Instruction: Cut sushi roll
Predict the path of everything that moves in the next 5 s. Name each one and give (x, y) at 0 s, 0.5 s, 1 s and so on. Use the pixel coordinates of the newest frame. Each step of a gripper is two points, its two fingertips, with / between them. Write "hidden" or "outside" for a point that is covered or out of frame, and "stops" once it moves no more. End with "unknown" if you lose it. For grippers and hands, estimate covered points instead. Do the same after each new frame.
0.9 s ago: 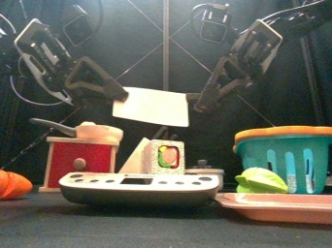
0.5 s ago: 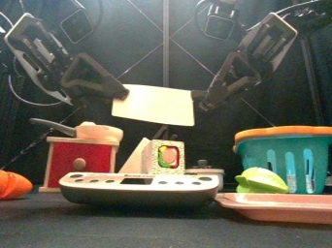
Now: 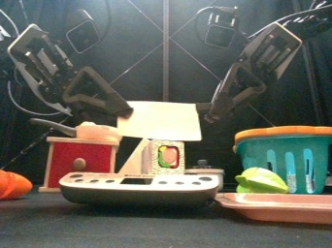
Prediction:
toy cleaver with cream blade: (165, 120) (164, 122) (163, 122) (163, 123) (162, 123) (162, 123) (162, 124) (162, 127) (163, 135) (165, 144) (166, 150)
left gripper: (133, 110)/(130, 112) (132, 111)/(129, 114) (131, 112)/(128, 115) (131, 112)/(128, 115) (130, 112)/(127, 115) (130, 112)/(127, 115) (130, 113)/(127, 115) (130, 116)/(127, 118) (132, 124)/(128, 127) (133, 133)/(130, 136) (135, 140)/(131, 142)
right gripper: (211, 122)/(205, 118) (210, 124)/(205, 120) (209, 124)/(204, 120) (208, 124)/(203, 120) (207, 126)/(202, 122) (207, 126)/(202, 123) (206, 127)/(202, 124) (207, 130)/(202, 127) (209, 137)/(205, 134) (211, 145)/(207, 141) (213, 150)/(209, 147)

